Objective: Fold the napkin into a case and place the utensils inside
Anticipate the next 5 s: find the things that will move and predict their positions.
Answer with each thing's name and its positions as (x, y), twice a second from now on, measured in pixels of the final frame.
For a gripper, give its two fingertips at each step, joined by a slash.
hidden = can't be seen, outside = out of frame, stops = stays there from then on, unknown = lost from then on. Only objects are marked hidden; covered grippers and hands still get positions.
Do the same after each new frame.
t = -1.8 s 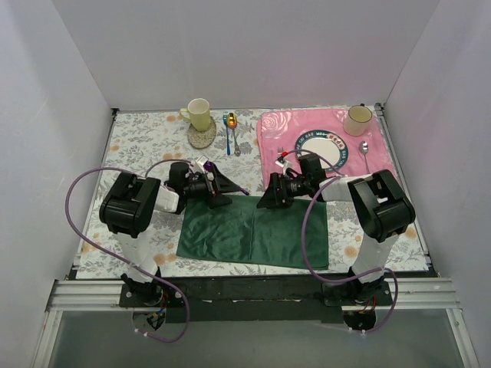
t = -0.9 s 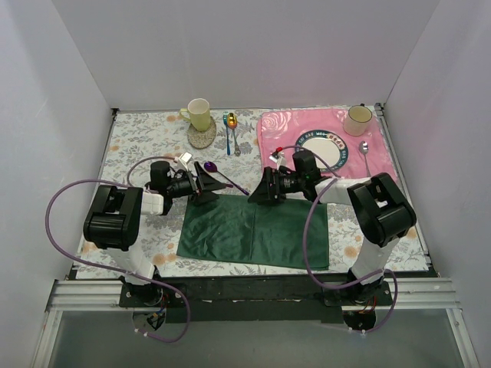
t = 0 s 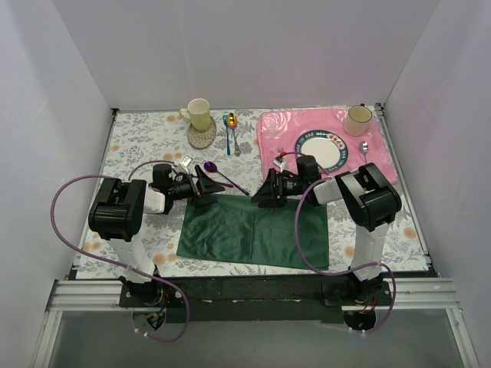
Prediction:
robot's left gripper: (216, 200)/(224, 188) (216, 200)/(224, 188) (216, 200)/(224, 188) (216, 200)/(224, 188) (216, 200)/(224, 188) (216, 200)/(224, 188) (234, 182)/(243, 180) (262, 195)/(275, 190) (259, 195)/(273, 189) (247, 193)/(259, 186) (190, 178)/(205, 186)
robot's right gripper: (252, 199)/(259, 204) (270, 196)/(275, 202) (281, 197)/(285, 203) (291, 198)/(292, 204) (299, 198)/(299, 204) (303, 200)/(304, 206) (301, 196)/(304, 196) (294, 201)/(296, 201) (296, 204)/(298, 205) (296, 204)/(297, 204) (292, 198)/(296, 197)

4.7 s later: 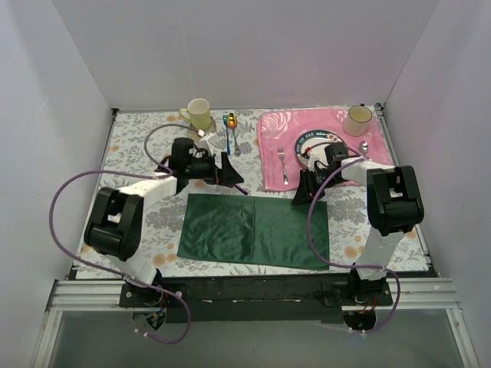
dark green napkin: (255, 231) (255, 231) (255, 231) (255, 231) (255, 231) (256, 231) (261, 230) (266, 230) (274, 230) (283, 233) (287, 233)
robot's left gripper: (229, 178)/(244, 180) (182, 209)/(192, 218) (177, 217)/(185, 226) (182, 220)/(189, 230) (185, 219)/(191, 229) (186, 221)/(189, 225) (192, 222)/(193, 224) (210, 206)/(211, 208) (253, 212)/(253, 214) (286, 219)/(287, 221) (302, 223)/(303, 225)
robot's right gripper: (292, 203)/(295, 203) (304, 207)/(307, 205) (319, 222)/(323, 220) (321, 224)/(328, 221) (322, 228)/(329, 225) (322, 228)/(329, 225) (321, 229)/(327, 227) (320, 229)/(324, 227) stops

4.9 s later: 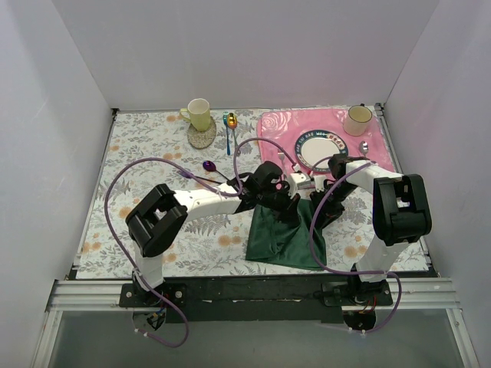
dark green napkin: (287, 233) (287, 233) (287, 232) (287, 232) (287, 232) (265, 231) (243, 228) (234, 218) (227, 210) (227, 212) (229, 215)
robot's left gripper: (299, 222)/(300, 224) (290, 219)/(298, 231) (242, 210)/(249, 216) (246, 224)/(252, 225) (253, 223)/(256, 224) (245, 229)/(247, 230) (208, 200)/(209, 202) (214, 179)/(215, 183) (208, 167)/(214, 182) (213, 185)/(218, 199) (228, 193)/(228, 209)
robot's right gripper: (317, 228)/(321, 227) (318, 227)/(321, 226) (323, 209)/(329, 206) (321, 203)/(327, 200) (321, 203)/(327, 200) (321, 204)/(326, 201) (317, 208)/(322, 206) (298, 206)/(301, 205) (271, 209)/(274, 207) (264, 222)/(264, 222) (266, 228)/(268, 227)

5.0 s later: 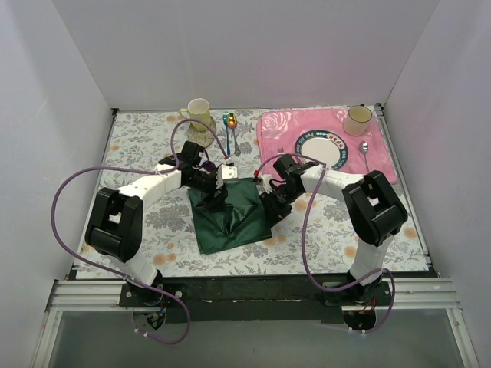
robot's left gripper: (227, 192)/(228, 208) (230, 210)/(229, 213) (211, 227)/(211, 229) (197, 228)/(195, 244) (195, 220)/(198, 235) (195, 219)/(199, 234) (194, 218)/(199, 233) (191, 220)/(196, 236) (204, 233)/(206, 248) (213, 230)/(214, 246) (217, 234)/(217, 249)
robot's right gripper: (266, 229)/(268, 227) (266, 219)/(269, 217) (264, 208)/(266, 206) (251, 199)/(256, 194) (223, 204)/(232, 194) (220, 213)/(226, 206) (233, 210)/(233, 210) (255, 229)/(260, 220) (268, 224)/(274, 218) (263, 224)/(269, 220) (263, 228)/(268, 224)

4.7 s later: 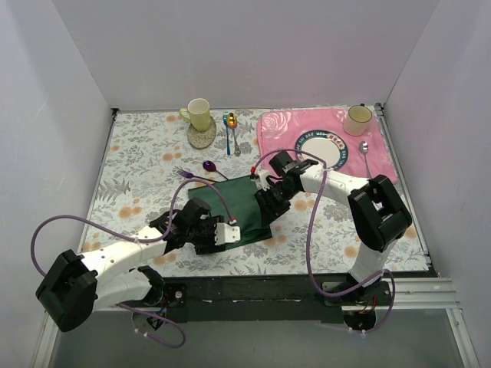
dark green napkin: (229, 214) (229, 214) (229, 214) (229, 215) (229, 215) (229, 215) (230, 216) (231, 217) (237, 224) stops
robot's left gripper: (216, 232)/(217, 248) (217, 236)/(217, 246) (216, 240)/(216, 243) (215, 241)/(215, 243) (216, 241)/(216, 244) (215, 243)/(214, 252) (209, 224)/(212, 233) (206, 229)/(208, 237) (214, 250)/(214, 258) (215, 235)/(218, 244) (212, 232)/(215, 242)
robot's right gripper: (263, 226)/(268, 222) (264, 228)/(268, 225) (266, 227)/(266, 226) (265, 226)/(265, 226) (267, 229)/(267, 229) (265, 232)/(271, 228) (258, 208)/(262, 205) (258, 223)/(261, 221) (266, 235)/(269, 232) (265, 234)/(268, 229) (273, 245)/(278, 240)

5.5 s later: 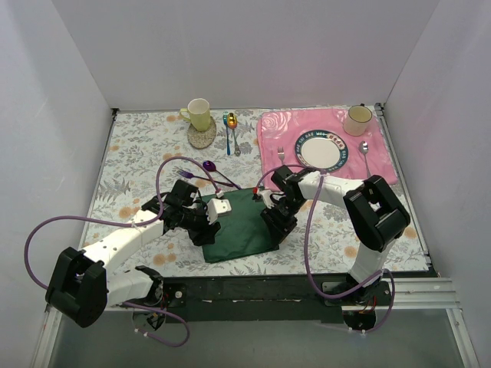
robot's left gripper: (212, 231)/(215, 242) (211, 231)/(215, 242) (211, 231)/(215, 243) (202, 181)/(220, 196) (221, 184)/(233, 183) (230, 192)/(238, 183) (226, 199)/(234, 187) (216, 203)/(224, 192) (215, 199)/(222, 190) (213, 204)/(222, 193) (212, 205)/(220, 193)
robot's right gripper: (273, 247)/(277, 243) (277, 245)/(277, 245) (278, 245)/(278, 245) (270, 217)/(279, 201) (234, 179)/(243, 164) (234, 195)/(243, 194) (238, 195)/(247, 198) (238, 202)/(246, 203) (229, 193)/(237, 195) (228, 200)/(238, 204) (237, 199)/(245, 203)

